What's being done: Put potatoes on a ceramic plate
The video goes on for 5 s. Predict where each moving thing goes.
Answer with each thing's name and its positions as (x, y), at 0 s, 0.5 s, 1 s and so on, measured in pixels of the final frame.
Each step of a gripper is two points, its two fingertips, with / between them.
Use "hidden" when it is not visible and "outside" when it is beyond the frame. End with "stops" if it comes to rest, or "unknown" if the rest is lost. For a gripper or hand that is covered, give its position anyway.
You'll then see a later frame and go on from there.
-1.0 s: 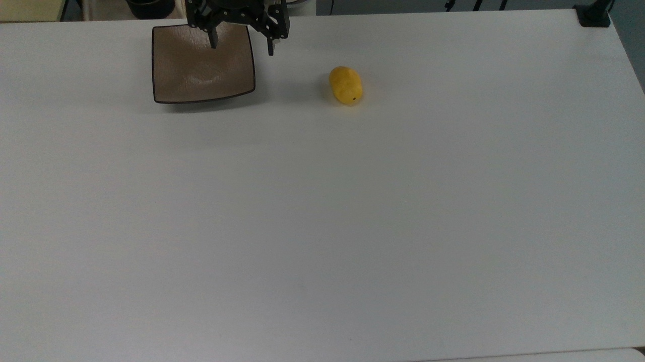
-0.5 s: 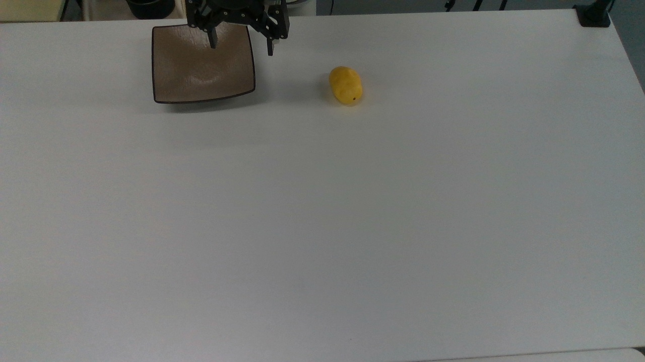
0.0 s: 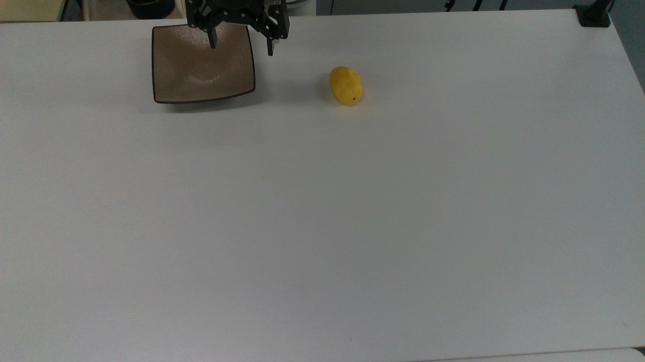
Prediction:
yellow potato: (346, 85) (346, 85) (346, 85) (346, 85) (346, 85) (346, 85) (346, 85) (344, 86) (343, 86) (339, 74) (308, 77)
gripper: (218, 45)/(269, 51) (247, 63)/(295, 73) (287, 67)/(333, 76) (308, 69)/(352, 70) (314, 71)/(355, 65) (316, 75)/(355, 66) (324, 88)/(362, 78) (330, 90)/(358, 83) (332, 90)/(358, 83) (327, 78)/(354, 72) (294, 80)/(322, 76)

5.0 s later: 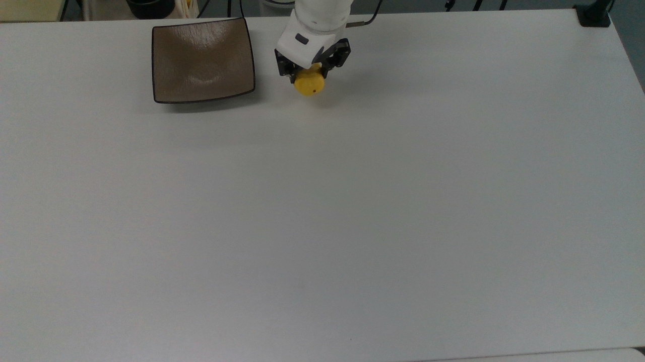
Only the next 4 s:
yellow potato: (308, 77) (264, 77) (231, 66) (186, 57) (196, 64) stops
gripper: (295, 80)/(323, 76) (247, 77)/(277, 77) (222, 66)/(254, 68) (215, 64)/(258, 66) (209, 62)/(254, 67) (214, 56)/(262, 63) (200, 35)/(251, 41) (215, 35)/(267, 37) (216, 36)/(268, 39)

